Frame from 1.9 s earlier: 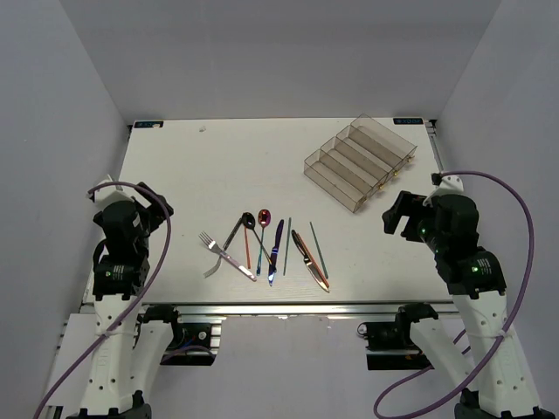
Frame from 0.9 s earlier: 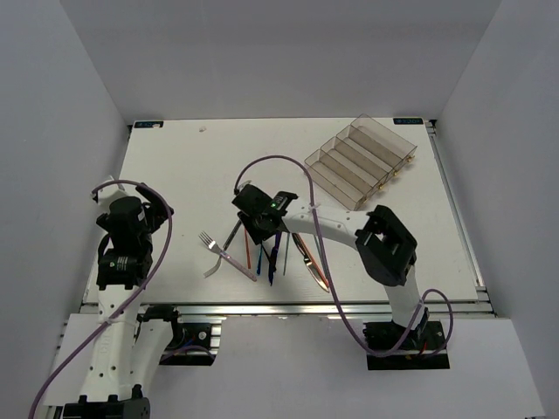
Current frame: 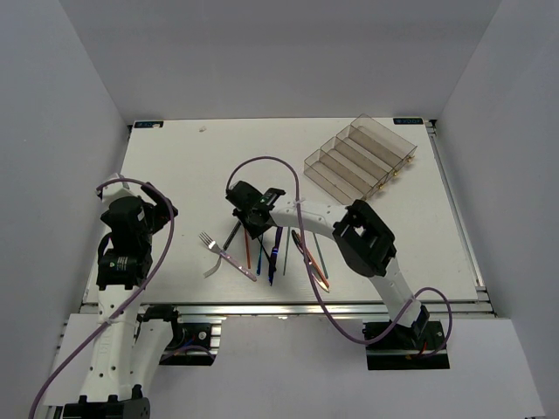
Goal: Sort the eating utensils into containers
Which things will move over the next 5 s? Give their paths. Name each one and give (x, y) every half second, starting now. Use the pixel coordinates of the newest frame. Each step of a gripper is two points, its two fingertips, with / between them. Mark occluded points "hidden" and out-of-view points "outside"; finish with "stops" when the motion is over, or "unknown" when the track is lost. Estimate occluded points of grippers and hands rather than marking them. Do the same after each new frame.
black spoon: (259, 240) (260, 240) (306, 198) (335, 172) (334, 178) (331, 182) stops
iridescent spoon: (262, 240) (262, 240) (262, 240) (262, 240) (262, 240) (262, 240) (262, 240) (262, 240) (262, 237) (258, 218) (304, 180)
robot's right gripper: (254, 234)/(259, 231) (255, 235)/(255, 235) (263, 206)/(263, 206) (339, 162)/(339, 162) (329, 167)/(337, 160) (284, 179)/(308, 168) (261, 212)/(279, 210) (259, 228)/(268, 227) (261, 233)/(261, 233) (254, 228)/(254, 228) (311, 157)/(311, 157)

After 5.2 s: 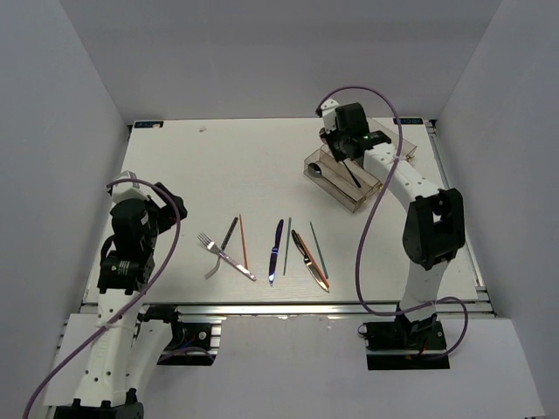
iridescent spoon: (340, 158) (336, 168) (335, 182) hidden (335, 182) stops
teal chopstick: (319, 250) (319, 250) (319, 250) (319, 250) (319, 250) (323, 234) (346, 153) (353, 161) (351, 170) stops
robot's right gripper: (335, 151)/(335, 151) (329, 161)/(332, 158) (321, 162)/(340, 152) (316, 241)/(328, 238) (315, 245)/(322, 243) (319, 244)/(319, 244) (345, 143)/(345, 143) (350, 158)/(352, 155) (330, 164)/(352, 152) (308, 239)/(330, 231) (312, 248)/(316, 247)

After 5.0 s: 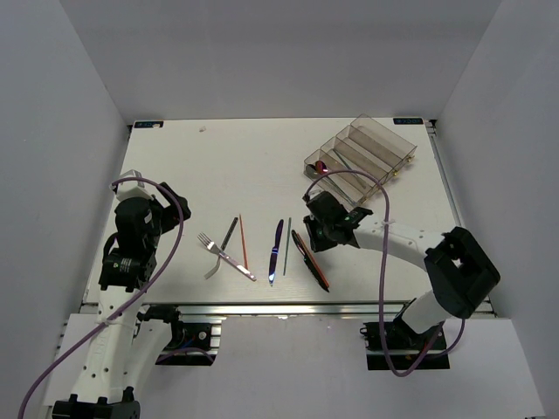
orange chopstick: (314, 260) (314, 259) (319, 243) (333, 206) (352, 160) (352, 163) (350, 168) stops
teal chopstick: (287, 246) (287, 246) (287, 246) (287, 246) (287, 246) (287, 246) (287, 246) (287, 246) (287, 246) (287, 246) (289, 228)
robot's left gripper: (157, 212)/(184, 199) (157, 212)/(184, 199) (157, 212)/(184, 199) (157, 212)/(184, 199) (158, 212)/(185, 199) (158, 212)/(185, 200) (173, 203)/(201, 193) (179, 209)/(209, 199) (165, 215)/(195, 204) stops
robot's right gripper: (312, 247)/(317, 246) (311, 255)/(314, 254) (311, 251)/(311, 251) (329, 197)/(329, 197) (349, 146)/(349, 146) (342, 156)/(356, 143) (327, 136)/(353, 130) (285, 203)/(310, 199) (281, 239)/(297, 237) (283, 245)/(291, 244) (284, 242)/(284, 242)

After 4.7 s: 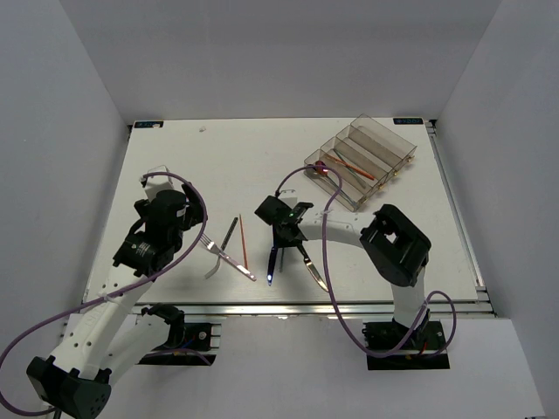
teal chopstick: (284, 244) (294, 214) (342, 167) (355, 163) (355, 166) (355, 168) (355, 168) hidden hidden hidden (355, 168)
pink-handled fork: (226, 257) (226, 257) (226, 257) (226, 257) (226, 257) (226, 257) (226, 257) (226, 257) (228, 252) (247, 225) (275, 193)
robot's left gripper: (166, 214)/(196, 204) (168, 214)/(197, 204) (171, 212)/(201, 202) (176, 213)/(206, 205) (183, 224)/(210, 208) (216, 249)/(236, 240) (221, 262)/(237, 254) (224, 262)/(233, 255) (229, 256)/(229, 256) (245, 224)/(246, 223) (279, 192)/(279, 192)
robot's right gripper: (283, 243)/(285, 243) (289, 226)/(289, 226) (348, 155)/(348, 155) (355, 164)/(360, 158) (337, 144)/(364, 135) (328, 168)/(355, 166) (320, 169)/(344, 166) (314, 171)/(337, 167) (312, 174)/(334, 170) (304, 175)/(326, 171) (295, 220)/(305, 216)

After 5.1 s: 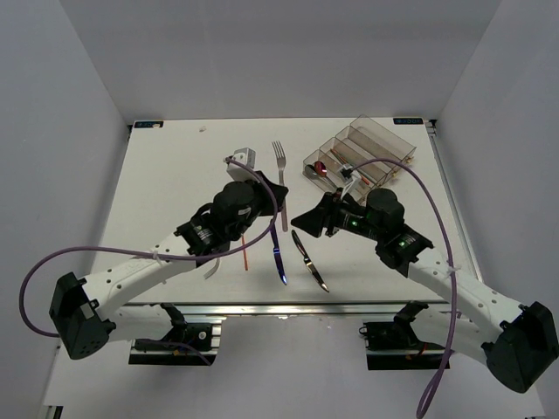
pink-handled fork: (282, 185) (288, 183) (326, 161) (365, 133) (369, 142) (366, 156) stops
dark-handled fork: (222, 249) (222, 249) (222, 249) (222, 249) (222, 249) (222, 249) (222, 249) (222, 249) (239, 233) (256, 218) (271, 202)
robot's left gripper: (284, 188)/(285, 188) (293, 187)/(294, 187) (239, 164)/(266, 149) (198, 199)/(230, 192) (205, 207)/(236, 206) (206, 207)/(237, 206) (209, 216)/(234, 213) (217, 239)/(233, 236) (223, 240)/(223, 240) (256, 197)/(256, 197) (268, 202)/(268, 202)
robot's right gripper: (291, 220)/(301, 216) (283, 213)/(285, 212) (327, 184)/(328, 183) (379, 141)/(380, 140) (379, 158)/(380, 157) (377, 158)/(385, 151) (336, 124)/(362, 112) (322, 174)/(344, 164) (307, 178)/(326, 167) (267, 191)/(283, 186) (253, 184)/(258, 182)

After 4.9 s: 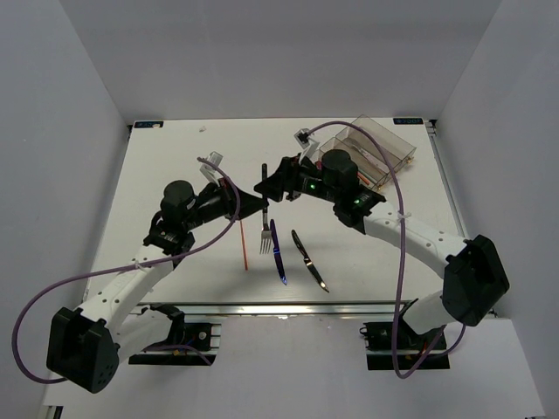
dark-handled fork: (265, 209) (323, 143) (363, 127) (365, 152) (363, 158) stops
dark-handled knife: (309, 261) (309, 261) (309, 261) (309, 261) (309, 261) (309, 261) (309, 261) (309, 260) (306, 254) (339, 174) hidden
robot's left gripper: (268, 203)/(268, 203) (246, 196)/(267, 189) (204, 207)/(232, 204) (202, 216)/(230, 214) (200, 214)/(228, 207) (186, 210)/(215, 202) (185, 222)/(214, 215) (186, 221)/(215, 215) (186, 220)/(215, 214) (187, 220)/(216, 214) (192, 220)/(221, 215)
robot's right gripper: (255, 186)/(265, 182) (276, 160)/(278, 159) (356, 112)/(358, 110) (350, 132)/(357, 125) (357, 101)/(384, 94) (304, 203)/(327, 194) (300, 251)/(314, 244) (299, 250)/(304, 247) (297, 246)/(300, 245) (319, 187)/(321, 186) (365, 109)/(367, 107)

